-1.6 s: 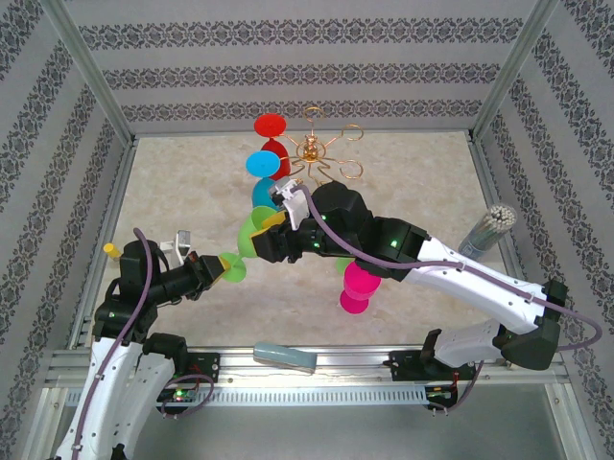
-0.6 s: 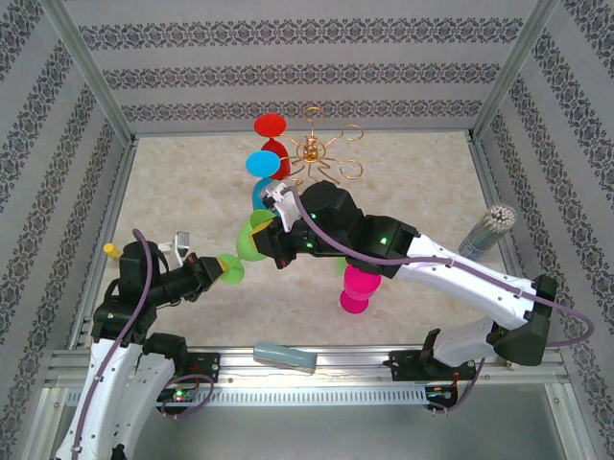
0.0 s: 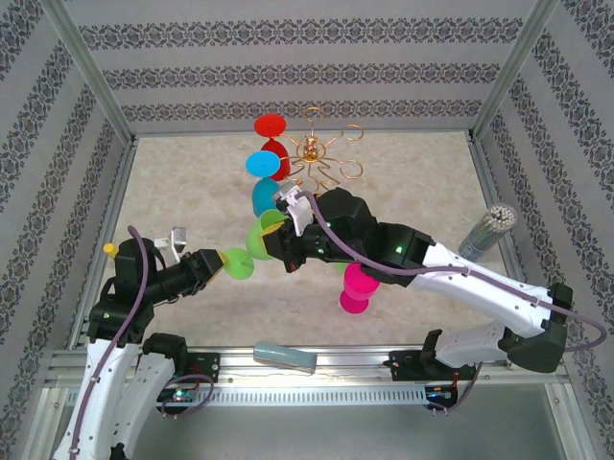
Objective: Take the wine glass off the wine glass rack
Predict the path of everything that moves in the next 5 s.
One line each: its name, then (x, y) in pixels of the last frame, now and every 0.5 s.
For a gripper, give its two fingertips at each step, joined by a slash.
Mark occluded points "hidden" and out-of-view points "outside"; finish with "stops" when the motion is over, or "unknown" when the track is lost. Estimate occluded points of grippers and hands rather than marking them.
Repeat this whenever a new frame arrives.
green plastic wine glass: (258, 242) (269, 253) (280, 263) (295, 264) (307, 256) (311, 255) stops
robot's left gripper: (223, 264)/(227, 258) (217, 262)/(223, 255) (210, 253)/(218, 247) (200, 256)/(210, 251) (194, 256)/(206, 252) stops
robot's right gripper: (260, 239)/(260, 238) (266, 249)/(267, 249) (276, 261)/(277, 261) (285, 265)/(286, 265) (295, 254)/(295, 254) (297, 251)/(297, 251) (299, 249)/(299, 248) (302, 249)/(302, 249) (301, 248)/(303, 247) (297, 249)/(307, 244) (302, 238)/(315, 233)

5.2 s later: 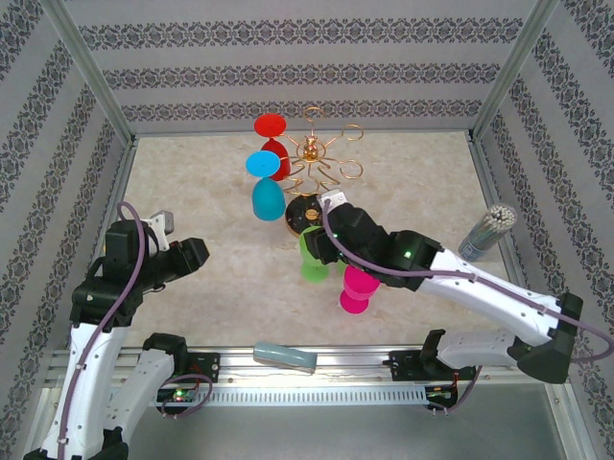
robot's left gripper: (194, 252)/(207, 248) (199, 237)/(211, 232) (205, 200)/(217, 195) (211, 179)/(224, 173) (213, 176)/(225, 170) (223, 168)/(229, 165) (231, 167)/(236, 164) (240, 167)/(245, 164) (245, 166)/(249, 163) stops
robot's right gripper: (310, 234)/(324, 228) (318, 231)/(332, 226) (295, 178)/(311, 174) (269, 163)/(284, 163) (270, 155)/(284, 156) (272, 159)/(285, 160) stops

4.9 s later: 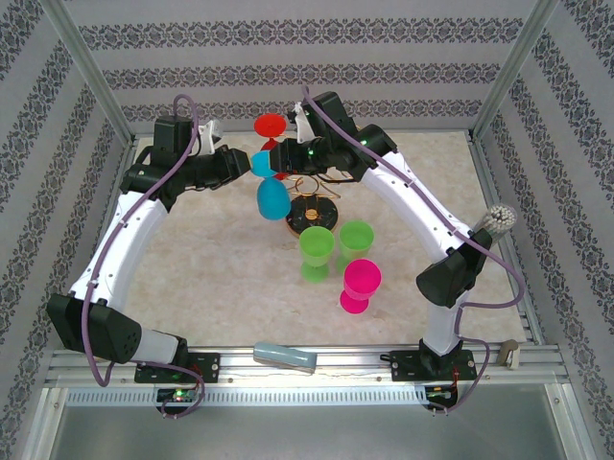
blue plastic wine glass: (272, 185) (274, 184) (277, 182) (280, 181) (277, 177) (274, 173) (275, 170) (275, 166) (275, 163) (274, 159) (273, 156)
red plastic wine glass: (273, 147) (273, 146) (273, 145) (272, 145) (273, 144) (273, 144) (275, 141) (276, 138) stops
robot's left gripper: (249, 167)/(253, 164) (251, 166)/(254, 164) (250, 166)/(254, 164) (245, 161)/(250, 159) (244, 160)/(249, 157) (244, 160)/(248, 157) (239, 158)/(245, 155) (239, 157)/(244, 155) stops
robot's right gripper: (272, 164)/(283, 165) (274, 166)/(281, 167) (273, 167)/(274, 167) (274, 165)/(274, 165) (273, 162)/(273, 162) (271, 155)/(271, 155) (272, 150)/(272, 150) (275, 147)/(275, 147) (276, 141)/(276, 142) (275, 138)/(275, 138) (278, 134)/(278, 134)

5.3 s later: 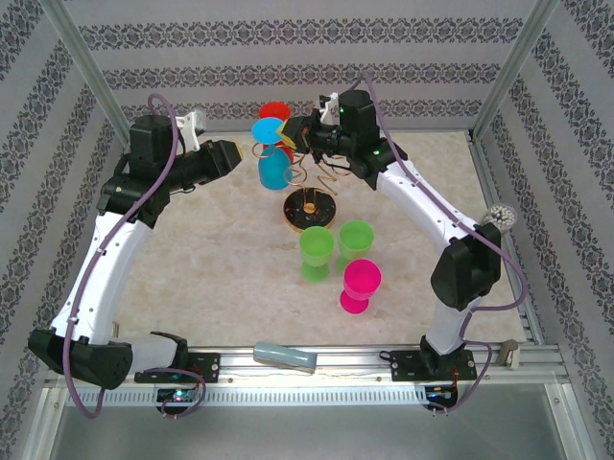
robot's left gripper: (235, 155)/(241, 153) (234, 155)/(241, 152) (234, 155)/(241, 152) (232, 155)/(239, 152) (230, 157)/(239, 153) (228, 156)/(237, 153) (227, 156)/(236, 153) (225, 156)/(235, 153) stops
robot's right gripper: (279, 131)/(279, 131) (280, 132)/(280, 132) (285, 133)/(286, 133) (284, 127)/(284, 128) (280, 126)/(280, 127) (281, 124)/(281, 125) (285, 123)/(285, 123) stops

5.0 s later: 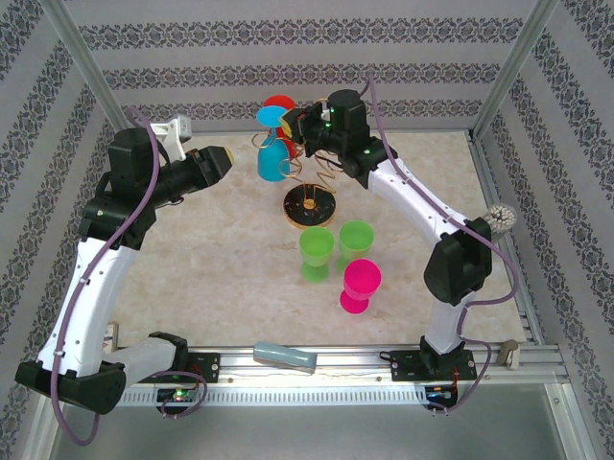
blue plastic wine glass: (272, 144) (266, 144) (263, 144) (260, 143) (256, 145) (253, 146) (252, 146) (250, 146) (245, 149) (239, 152) (234, 160)
red plastic wine glass: (281, 128) (280, 128) (278, 128) (275, 128) (271, 128) (268, 128) (266, 129) (263, 131) (262, 132) stops
gold wire rack with black base: (312, 165) (311, 165) (310, 164) (308, 164) (304, 163) (301, 163) stops
robot's left gripper: (223, 159)/(231, 156) (222, 158)/(231, 155) (219, 159)/(228, 156) (217, 160)/(226, 157) (216, 160)/(225, 157) (215, 160)/(224, 157) (215, 160)/(224, 157) (214, 160)/(223, 157) (213, 160)/(222, 157) (210, 160)/(220, 156) (192, 169)/(202, 165)
robot's right gripper: (283, 119)/(283, 120) (277, 120)/(277, 120) (271, 118)/(271, 118) (266, 117)/(266, 118) (261, 121)/(261, 122) (260, 121)/(260, 121) (260, 122)/(260, 122) (257, 119)/(257, 119) (253, 120)/(253, 120) (247, 123)/(247, 123) (238, 129)/(238, 129)

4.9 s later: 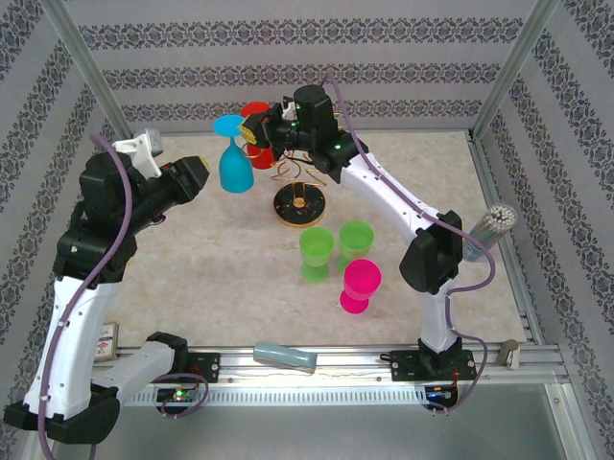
blue plastic wine glass: (234, 155) (234, 180) (233, 205) (239, 245) (245, 261) (235, 271) (244, 260) (250, 251) (249, 246) stops
robot's left gripper: (196, 166)/(206, 162) (178, 183)/(188, 179) (176, 219)/(187, 213) (181, 241)/(193, 234) (192, 258)/(206, 249) (196, 272)/(210, 263) (199, 284)/(212, 275) (205, 293)/(218, 282) (211, 290)/(222, 279) (216, 285)/(224, 275) (220, 281)/(224, 276)
robot's right gripper: (240, 128)/(240, 128) (234, 136)/(234, 137) (232, 177)/(232, 177) (233, 231)/(233, 231) (235, 259)/(235, 259) (229, 282)/(229, 281) (231, 292)/(231, 292) (237, 287)/(237, 287) (236, 286)/(236, 286) (231, 287)/(232, 287) (230, 288)/(230, 287)

